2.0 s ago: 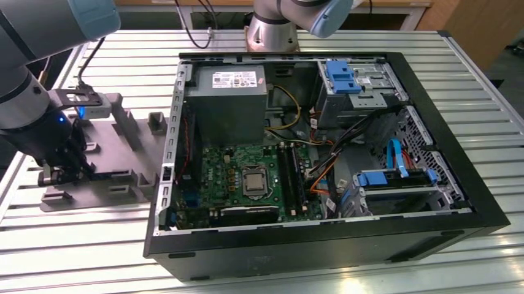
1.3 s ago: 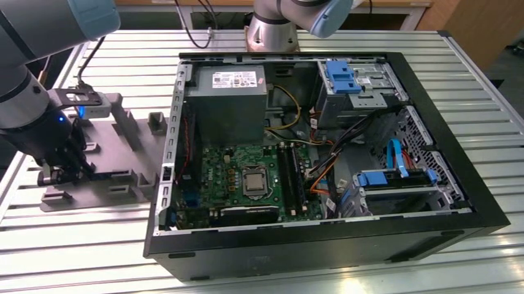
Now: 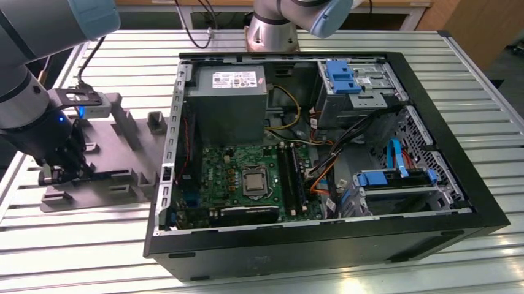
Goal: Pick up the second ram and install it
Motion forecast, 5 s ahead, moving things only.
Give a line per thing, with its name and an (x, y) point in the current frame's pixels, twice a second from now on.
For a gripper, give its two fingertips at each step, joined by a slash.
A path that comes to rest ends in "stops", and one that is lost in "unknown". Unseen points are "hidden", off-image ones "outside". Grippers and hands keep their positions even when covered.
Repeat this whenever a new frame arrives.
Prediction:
blue RAM stick: (92, 178) (92, 178) (92, 178) (92, 178) (91, 177) (91, 176) (90, 175) (88, 173) (87, 171) (86, 169) (84, 167)
gripper: (89, 179)/(88, 181) (89, 179)/(89, 180) (89, 179)/(89, 180) (89, 179)/(89, 180) (89, 179)/(89, 180) (88, 179)/(88, 179) (87, 177)/(87, 178) (85, 176)/(85, 177) (83, 174)/(83, 175) (80, 171)/(80, 172) (78, 169)/(78, 170)

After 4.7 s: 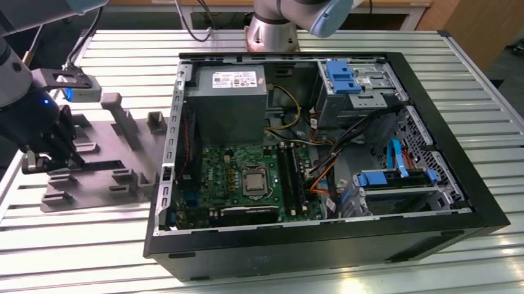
blue RAM stick: (85, 168) (83, 166) (80, 163) (77, 160) (74, 157) (72, 155) (70, 153) (68, 151) (66, 149) (64, 147) (62, 145)
gripper: (80, 170)/(79, 171) (77, 168)/(77, 169) (74, 165)/(74, 166) (71, 162)/(71, 163) (68, 160)/(68, 161) (66, 157)/(66, 158) (63, 155)/(63, 156) (61, 153)/(61, 154) (59, 151)/(59, 152) (58, 149)/(57, 150) (56, 147)/(55, 148)

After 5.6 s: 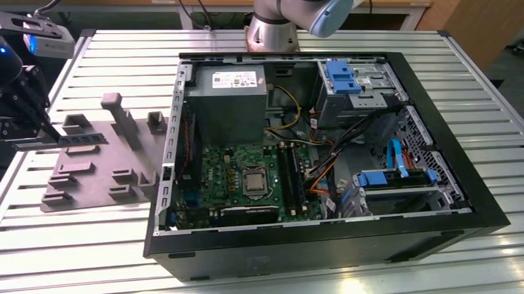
blue RAM stick: (60, 143) (58, 141) (56, 139) (55, 137) (53, 135) (51, 133) (49, 132) (47, 130) (46, 128) (44, 126) (42, 123)
gripper: (53, 145)/(53, 146) (51, 143)/(51, 144) (50, 141)/(49, 142) (48, 140)/(48, 141) (47, 138)/(46, 139) (45, 137)/(45, 138) (43, 135)/(43, 136) (41, 133)/(41, 134) (39, 131)/(39, 132) (37, 128)/(37, 129) (35, 126)/(35, 127)

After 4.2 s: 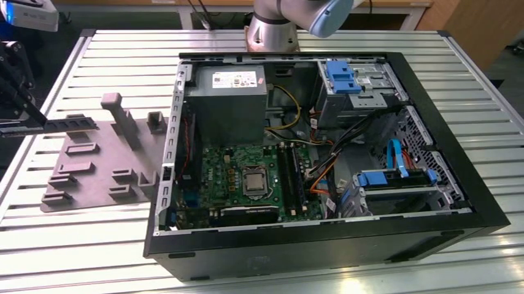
blue RAM stick: (45, 127) (43, 125) (41, 122) (39, 120) (36, 117) (34, 115) (32, 112) (30, 109) (28, 107) (26, 104) (24, 101)
gripper: (39, 130)/(38, 131) (36, 127)/(36, 128) (34, 125)/(34, 126) (32, 123)/(32, 124) (30, 120)/(29, 121) (27, 117)/(27, 118) (25, 114)/(24, 115) (22, 112)/(22, 113) (20, 109)/(19, 110) (18, 107)/(17, 108) (15, 104)/(14, 106)

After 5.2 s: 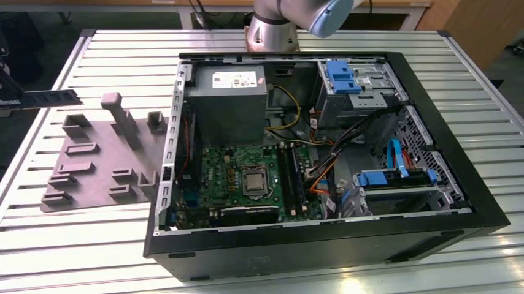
blue RAM stick: (23, 100) (21, 98) (18, 96) (16, 93) (14, 91) (12, 88) (10, 86) (8, 83) (6, 81) (4, 79) (2, 77)
gripper: (14, 103)/(14, 105) (11, 101)/(11, 102) (9, 98)/(8, 99) (6, 96)/(6, 97) (4, 94)/(3, 95) (1, 91)/(1, 92) outside outside outside outside outside

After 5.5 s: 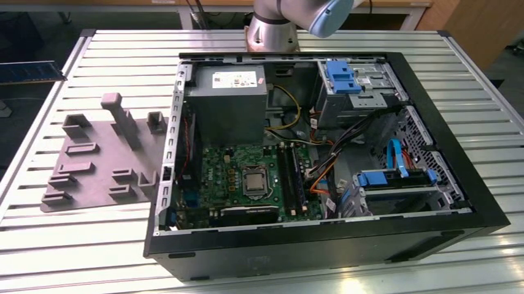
blue RAM stick: (1, 74) (2, 74) (5, 74) (8, 74) (11, 74) (14, 74) (17, 74) (20, 73) (24, 73) (27, 73) (30, 73)
gripper: outside outside outside outside outside (1, 76)/(0, 77) (5, 76)/(4, 77) (9, 76)/(8, 77) (12, 76)/(12, 77) (16, 76)/(15, 77) (20, 76)/(19, 77)

